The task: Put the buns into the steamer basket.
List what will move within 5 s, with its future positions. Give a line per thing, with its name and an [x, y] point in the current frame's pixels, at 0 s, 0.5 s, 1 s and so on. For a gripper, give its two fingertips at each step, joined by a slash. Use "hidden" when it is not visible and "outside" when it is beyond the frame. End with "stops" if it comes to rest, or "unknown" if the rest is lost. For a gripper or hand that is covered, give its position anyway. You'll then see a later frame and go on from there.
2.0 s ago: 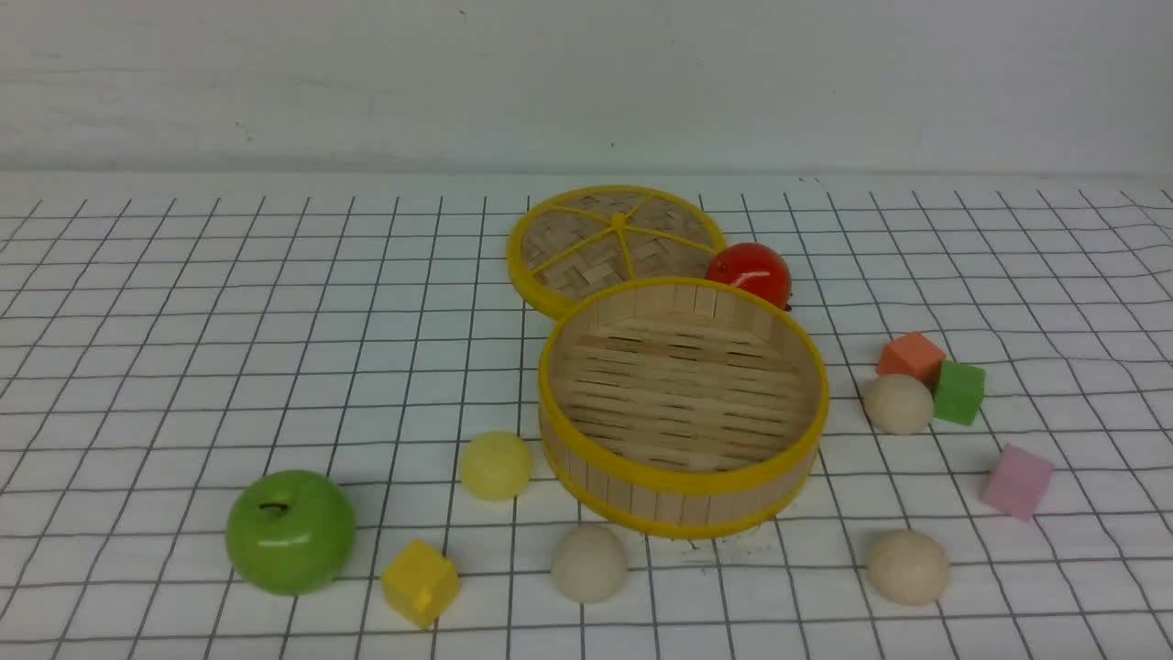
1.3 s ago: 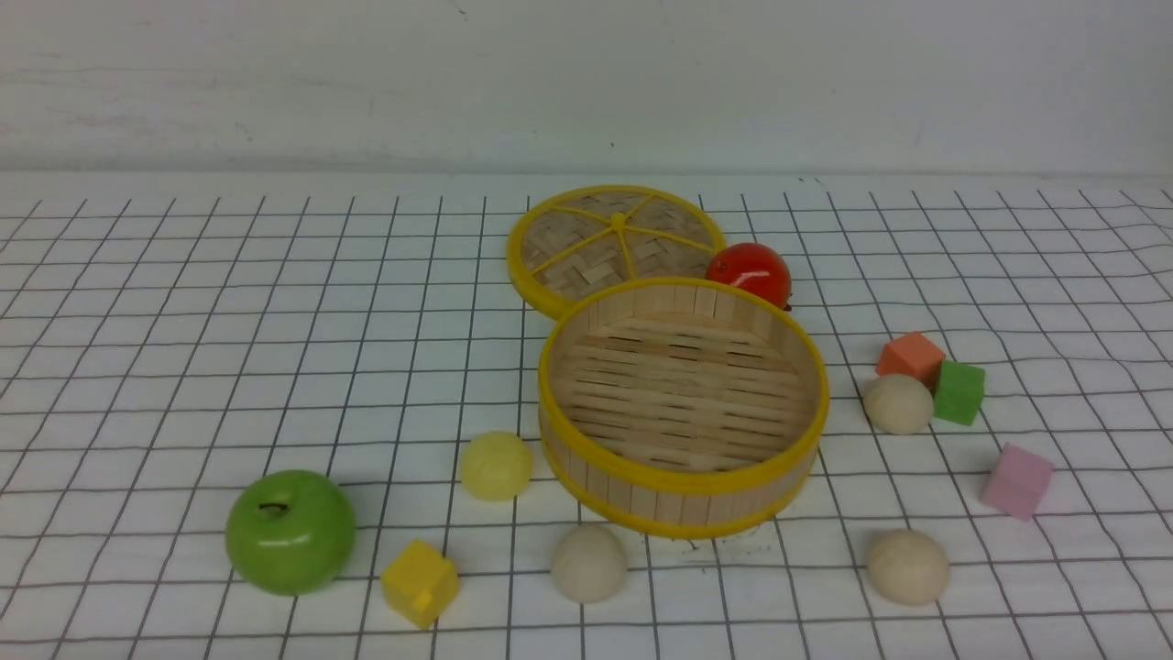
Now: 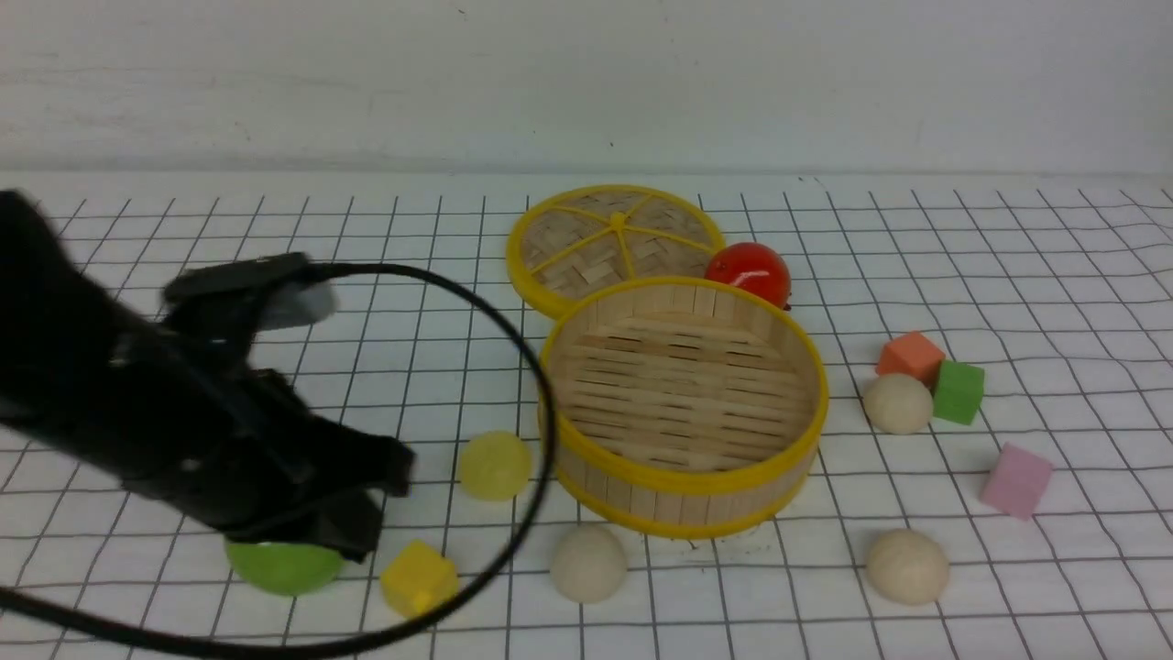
yellow bun: [495, 466] [495, 466] [495, 466] [499, 463] [498, 464] [496, 467] [495, 468] [507, 461] [565, 418] [612, 383] [612, 383]
robot's left gripper: [352, 532]/[352, 532] [481, 435]/[492, 438] [475, 437]/[516, 450] [488, 429]/[519, 438] [484, 419]/[517, 428] [484, 435]/[516, 447] [490, 450]/[522, 462] [498, 453]/[498, 453] [590, 324]/[590, 324] [598, 354]/[637, 371] [567, 507]/[571, 509]

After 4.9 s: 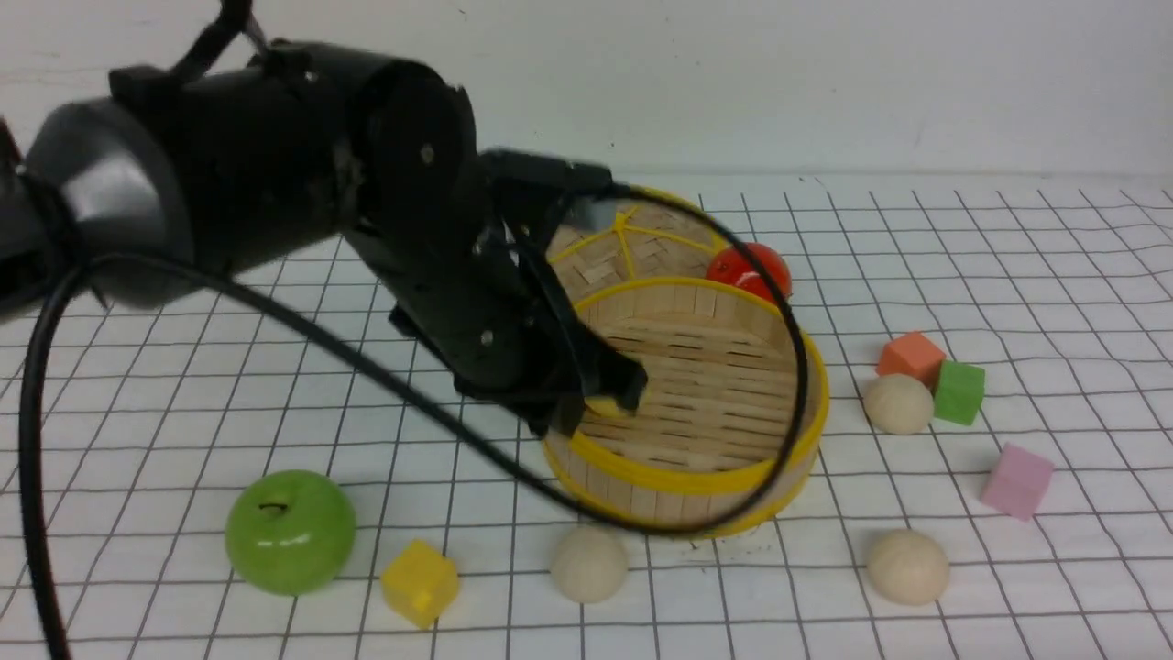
white bun: [588, 563] [588, 563] [588, 564] [588, 565] [588, 569] [619, 527] [670, 457] [693, 424] stops
robot's left gripper: [550, 402]/[576, 411] [593, 534]/[622, 552] [579, 520]/[620, 544] [586, 520]/[622, 540] [574, 541]/[611, 559] [582, 548]/[582, 548] [696, 400]/[698, 401] [662, 384]/[718, 411] [546, 291]/[546, 291] [202, 628]/[202, 628] outside
robot's right gripper: outside outside outside outside outside outside outside outside outside outside [1093, 545]/[1096, 545]

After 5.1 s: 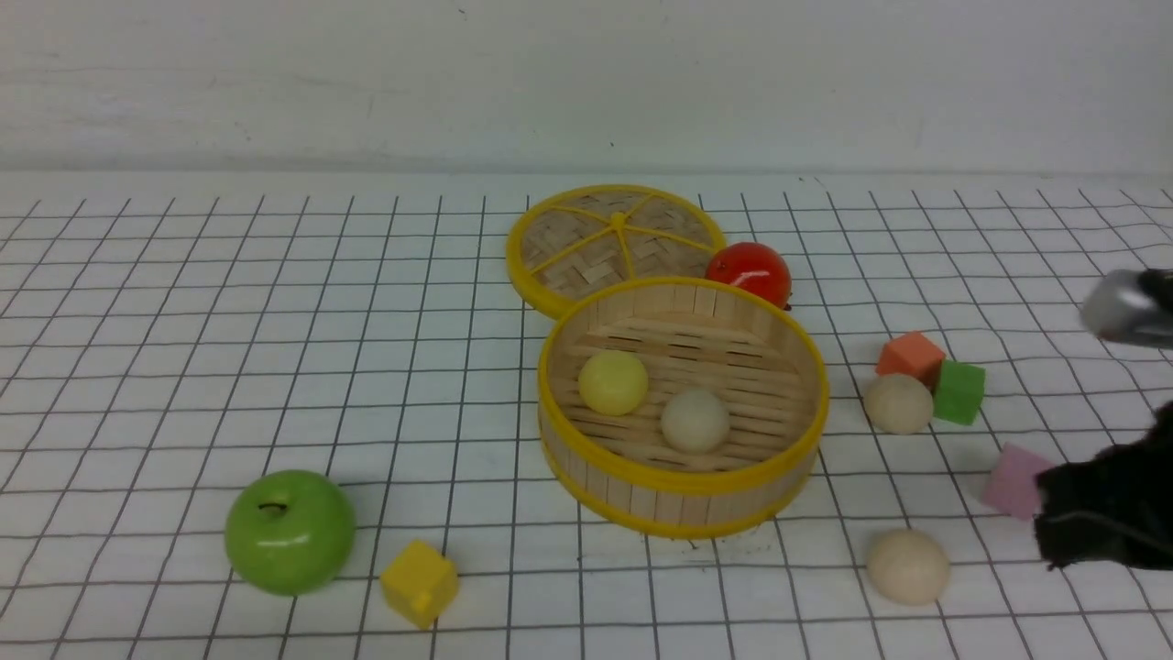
white bun: [907, 566] [907, 566] [907, 567] [891, 548] [849, 496] [808, 445] [783, 414] stops
robot's right gripper: [1047, 536]/[1050, 536] [908, 525]/[956, 519] [887, 537]/[928, 533] [903, 545]/[908, 544] [827, 341]/[832, 341] [760, 397]/[785, 394] [775, 331]/[835, 319] [903, 380]/[939, 379] [888, 381]/[922, 382] [887, 394]/[910, 394] [899, 386]/[901, 386]

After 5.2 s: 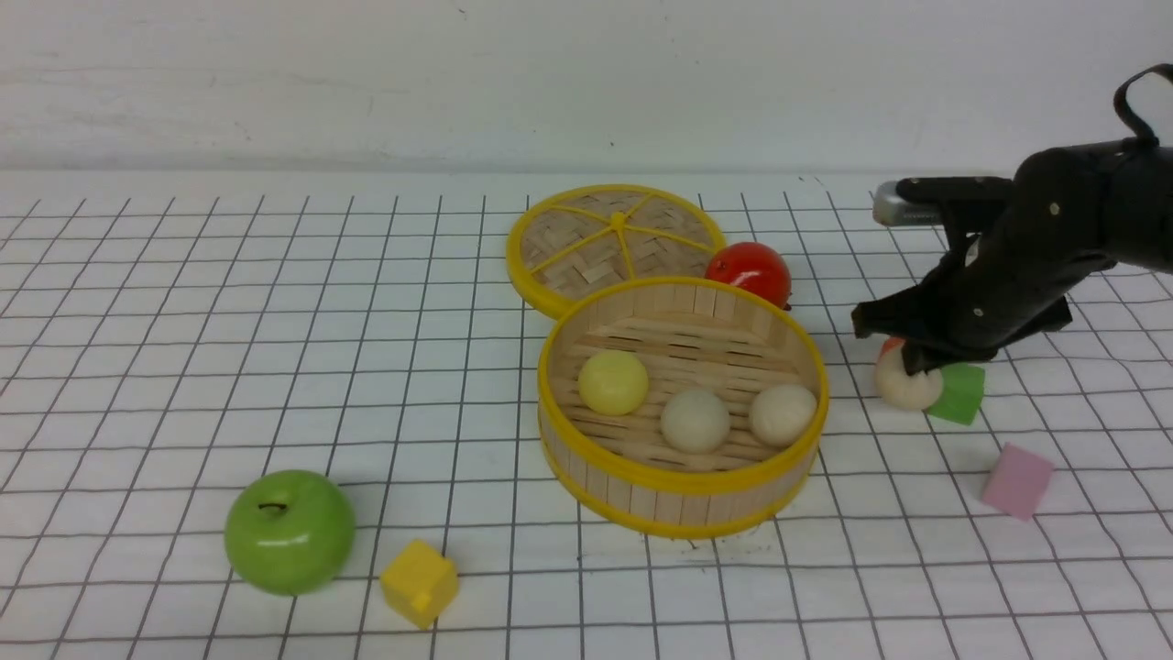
white bun: [907, 378] [836, 304] [772, 327] [707, 349] [695, 354] stops
robot's right gripper: [910, 361]/[913, 361] [842, 287]/[845, 287] [700, 332]/[709, 330] [764, 265]/[813, 255] [1032, 419]/[1032, 419] [1136, 472]/[1137, 472] outside outside stops

